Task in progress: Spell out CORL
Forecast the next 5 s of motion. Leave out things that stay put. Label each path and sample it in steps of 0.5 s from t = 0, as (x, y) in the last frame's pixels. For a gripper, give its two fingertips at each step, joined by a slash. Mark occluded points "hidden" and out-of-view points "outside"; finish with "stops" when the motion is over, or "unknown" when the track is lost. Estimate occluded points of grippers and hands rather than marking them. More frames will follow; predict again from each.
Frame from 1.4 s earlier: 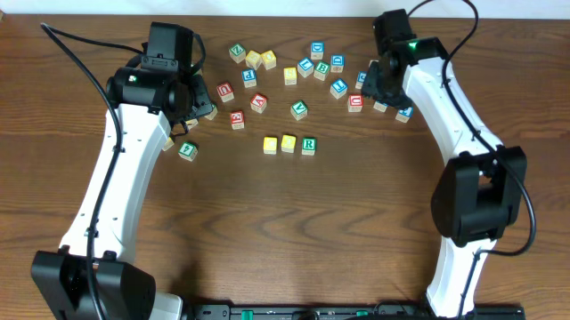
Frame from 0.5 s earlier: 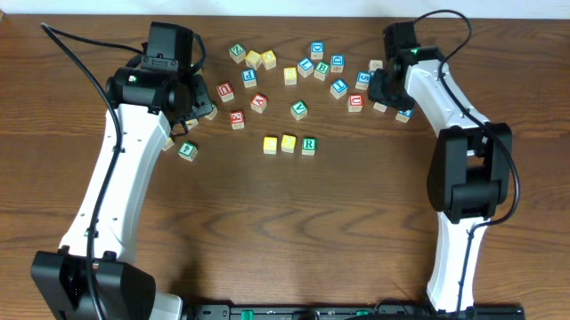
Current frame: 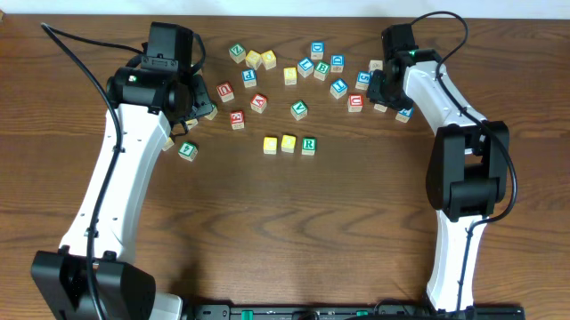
blue L block: (381, 103) (375, 108) (369, 113) (348, 124) (331, 137) (334, 139) stops
robot's left gripper: (174, 107)/(194, 102) (174, 107)/(194, 102) (174, 107)/(194, 102) (174, 107)/(194, 102) (174, 107)/(194, 102) (174, 107)/(194, 102) (174, 107)/(194, 102) (174, 107)/(194, 102) (184, 107)/(203, 103) (198, 119)/(211, 117) (231, 127)/(235, 127)
robot's right gripper: (379, 97)/(390, 101) (382, 101)/(389, 103) (376, 100)/(383, 103) (336, 120)/(344, 121) (325, 133)/(335, 134) (330, 134)/(340, 134) (329, 138)/(342, 138) (327, 139)/(345, 139) (331, 118)/(353, 120) (353, 121)/(372, 125) (350, 141)/(363, 144)

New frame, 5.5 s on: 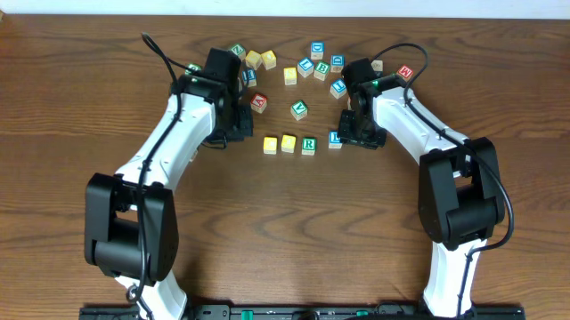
yellow letter block: (270, 145) (270, 145) (270, 145) (270, 145) (272, 145) (279, 147) (280, 146) (281, 146) (286, 146) stops
robot's left gripper: (236, 135)/(239, 134) (241, 138)/(244, 138) (247, 146)/(249, 146) (257, 145)/(259, 144) (258, 145)/(261, 145) (267, 147)/(270, 147) (269, 143)/(271, 143) (269, 143)/(272, 143) (274, 143)/(277, 143) (273, 142)/(275, 142) (253, 129)/(256, 129)
robot's right gripper: (348, 140)/(363, 144) (347, 140)/(363, 144) (346, 141)/(363, 145) (346, 141)/(363, 145) (346, 141)/(363, 145) (347, 142)/(363, 145) (346, 141)/(363, 145) (342, 138)/(360, 140) (335, 142)/(353, 142) (336, 145)/(354, 144) (338, 139)/(341, 139)

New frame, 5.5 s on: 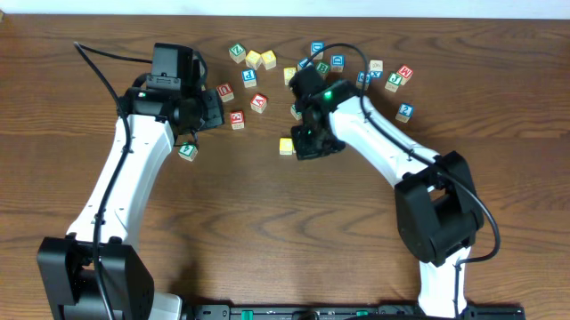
robot's left gripper: (209, 114)/(212, 113) (207, 115)/(210, 115) (207, 116)/(210, 115) (207, 116)/(210, 115) (207, 116)/(210, 116) (207, 117)/(210, 116) (207, 117)/(210, 116) (207, 117)/(209, 116) (207, 117)/(209, 116) (207, 117)/(209, 116) (194, 114)/(197, 113)
robot's right gripper: (308, 154)/(308, 154) (310, 158)/(310, 158) (311, 154)/(311, 154) (311, 152)/(311, 152) (303, 151)/(303, 151) (294, 156)/(294, 156) (296, 157)/(296, 157) (298, 152)/(298, 152) (299, 151)/(299, 151) (295, 161)/(295, 161) (289, 159)/(289, 159)

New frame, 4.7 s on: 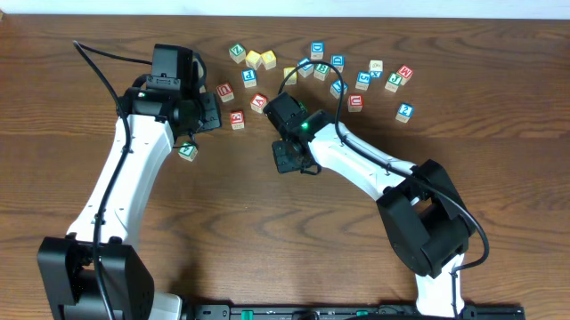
robot's left gripper: (203, 116)/(206, 116) (187, 113)/(190, 112) (180, 113)/(183, 112) (180, 113)/(183, 112) (180, 113)/(183, 112) (180, 113)/(183, 112) (180, 113)/(183, 112) (180, 113)/(183, 112) (180, 114)/(183, 113) (179, 112)/(182, 112) (216, 116)/(218, 116)
robot's right gripper: (291, 160)/(291, 160) (288, 159)/(288, 159) (282, 160)/(282, 160) (282, 160)/(282, 160) (282, 159)/(282, 159) (282, 157)/(282, 157) (284, 154)/(284, 154) (283, 152)/(283, 152) (283, 152)/(285, 152) (295, 124)/(303, 123) (339, 120)/(341, 120)

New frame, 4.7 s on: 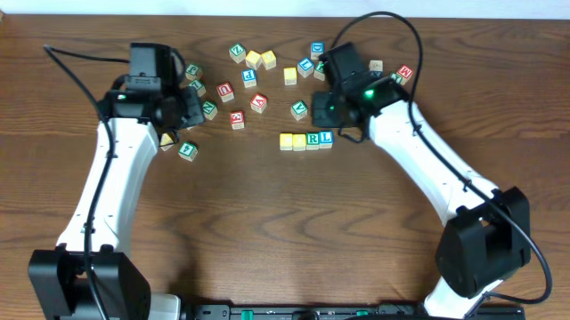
robot's left gripper: (188, 111)/(191, 110) (228, 123)/(231, 122) (240, 130)/(242, 130) (247, 131)/(250, 131) (194, 101)/(213, 100) (135, 104)/(182, 94) stops
robot's right gripper: (322, 113)/(330, 113) (339, 129)/(339, 129) (339, 131)/(339, 132) (340, 133)/(340, 133) (360, 116)/(379, 119) (393, 113)/(443, 123) (401, 124)/(454, 133) (397, 102)/(451, 100) (405, 160)/(455, 154) (398, 185)/(444, 179) (398, 185)/(444, 179)

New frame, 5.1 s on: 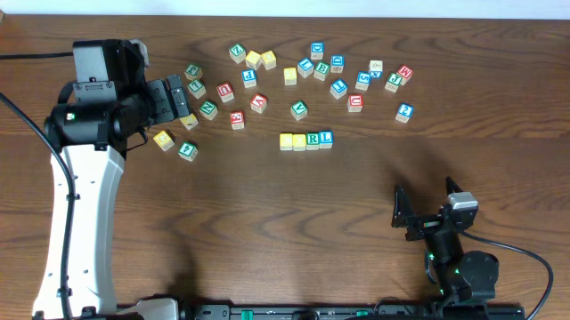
robot's left gripper: (135, 104)/(182, 94) (135, 103)/(182, 93) (122, 101)/(174, 98) (124, 161)/(176, 159) (132, 177)/(183, 176) (133, 185)/(182, 182) stops

